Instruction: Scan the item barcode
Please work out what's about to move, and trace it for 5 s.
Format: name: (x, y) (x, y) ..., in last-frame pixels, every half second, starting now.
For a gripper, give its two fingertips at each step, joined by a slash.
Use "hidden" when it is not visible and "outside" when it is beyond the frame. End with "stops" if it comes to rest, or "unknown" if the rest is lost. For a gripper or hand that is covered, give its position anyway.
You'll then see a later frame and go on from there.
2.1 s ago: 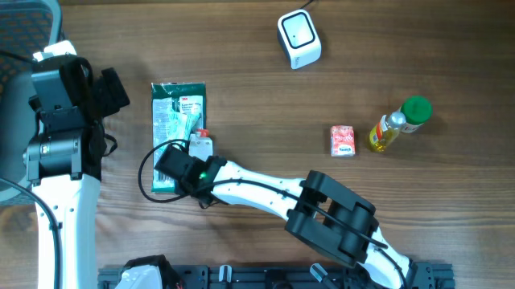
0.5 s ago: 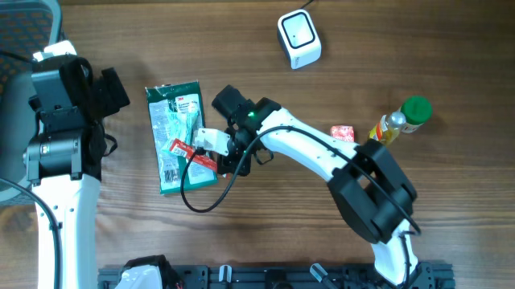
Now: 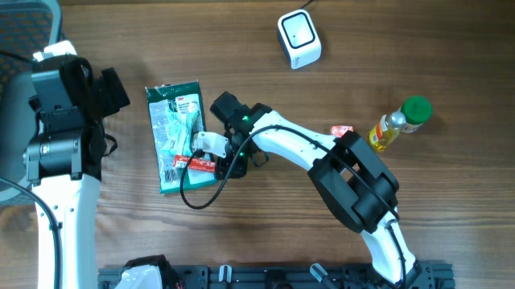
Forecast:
red stick packet: (204, 165) (205, 166) (205, 166) (207, 166) (207, 166) (211, 156) (239, 98) hidden hidden (311, 29) (310, 39)
robot's right gripper: (218, 177)/(220, 167) (221, 170)/(224, 159) (224, 169)/(227, 158) (226, 170)/(227, 166) (226, 168)/(226, 168) (236, 155)/(236, 155) (257, 115)/(257, 114) (302, 23)/(302, 23) (319, 24)/(319, 24) (323, 43)/(324, 43) (320, 54)/(320, 54)

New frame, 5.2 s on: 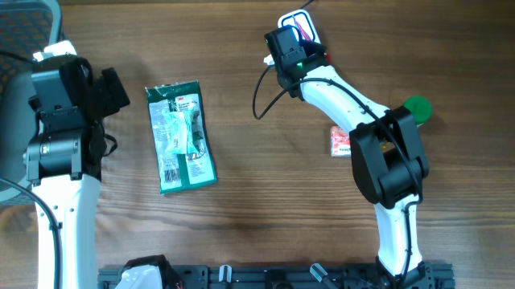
red stick packet: (309, 43) (332, 86) (346, 117) (346, 127) (344, 132) (347, 133) (352, 133) stops
light teal pouch: (180, 132) (180, 132) (180, 132) (180, 132) (180, 132) (180, 132) (180, 132) (180, 132) (180, 132) (190, 132) (216, 132)
small red and white pack: (342, 140) (342, 140) (342, 140) (342, 140) (342, 140) (346, 141) (350, 141) (354, 141) (354, 141) (354, 141) hidden
robot's right gripper: (319, 56)/(319, 56) (335, 98)/(335, 98) (349, 134)/(349, 134) (343, 138)/(345, 138) (317, 128)/(329, 127) (330, 140)/(341, 140) (268, 124)/(279, 123) (194, 140)/(213, 129) (186, 138)/(205, 128) (183, 134)/(191, 131) (187, 140)/(188, 140)

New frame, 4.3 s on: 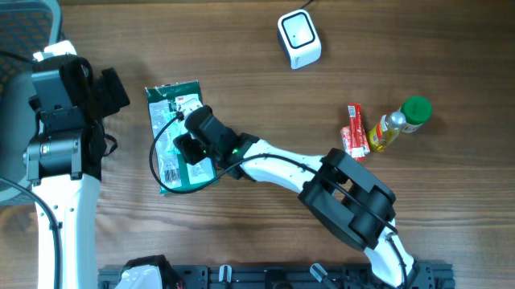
light teal pouch: (180, 132) (206, 132) (231, 132) (252, 133) (251, 135) (250, 135) (250, 134) stops
robot's right gripper: (175, 142)/(191, 133) (183, 143)/(192, 138) (226, 114)/(227, 114) (248, 138)/(263, 138) (253, 131)/(253, 131) (248, 135)/(252, 135) (245, 143)/(245, 143) (238, 146)/(239, 146) (256, 146)/(256, 146) (249, 134)/(249, 134) (242, 141)/(244, 141)

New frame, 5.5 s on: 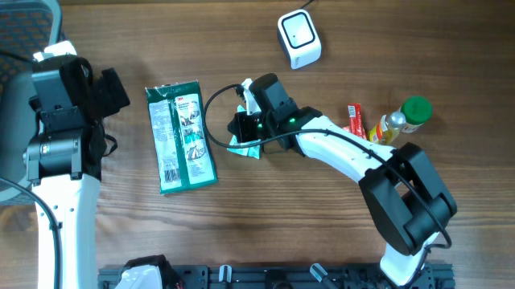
light teal pouch: (246, 132) (245, 132) (247, 132) (242, 146) (236, 160) (236, 164) (236, 164) (236, 165) (235, 161) (234, 157) (236, 152)
robot's right gripper: (229, 128)/(231, 128) (231, 138)/(233, 138) (236, 107)/(244, 105) (252, 115)/(265, 113) (247, 151)/(260, 153) (248, 136)/(283, 138) (251, 142)/(280, 135) (238, 166)/(260, 160) (241, 164)/(250, 162) (246, 152)/(247, 151) (246, 152)/(247, 151)

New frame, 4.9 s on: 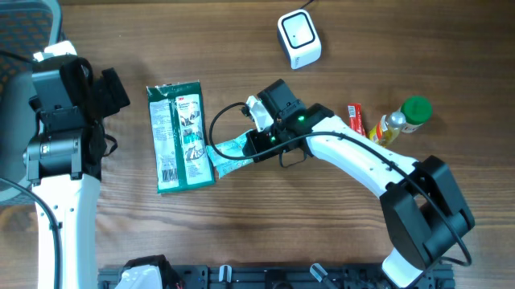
light teal pouch: (233, 153) (247, 147) (266, 142) (288, 106) (310, 63) (323, 37) hidden hidden hidden hidden (310, 106)
robot's right gripper: (246, 152)/(247, 152) (260, 142)/(261, 142) (284, 139)/(284, 139) (294, 137)/(295, 137) (312, 101)/(313, 100) (335, 20)/(336, 19) (325, 9)/(326, 8) (319, 19)/(320, 19) (317, 30)/(317, 30) (299, 47)/(300, 46) (309, 50)/(310, 50)

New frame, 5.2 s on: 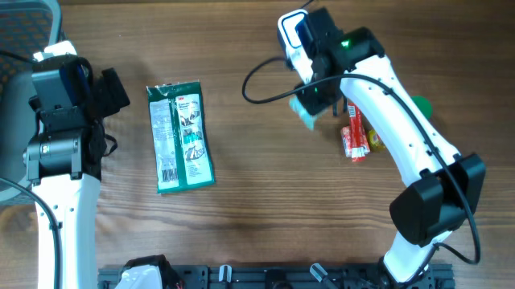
light teal pouch: (310, 106) (314, 136) (310, 140) (325, 142) (336, 138) stops
green 3M package: (180, 136) (180, 136) (180, 136) (180, 136) (180, 136) (180, 136) (189, 136) (226, 138) (236, 139) stops
robot's left gripper: (56, 93)/(106, 78) (56, 93)/(106, 77) (56, 93)/(106, 78) (56, 93)/(106, 78) (56, 93)/(106, 78) (56, 93)/(106, 78) (56, 93)/(106, 78) (56, 93)/(106, 78) (56, 93)/(106, 78) (56, 93)/(106, 78) (80, 87)/(127, 73)
robot's right gripper: (313, 104)/(314, 103) (309, 126)/(320, 120) (283, 124)/(297, 123) (293, 147)/(308, 146) (279, 130)/(294, 130) (182, 155)/(195, 146) (185, 159)/(197, 150) (234, 149)/(252, 146) (237, 151)/(256, 146) (244, 139)/(267, 133) (243, 141)/(270, 134)

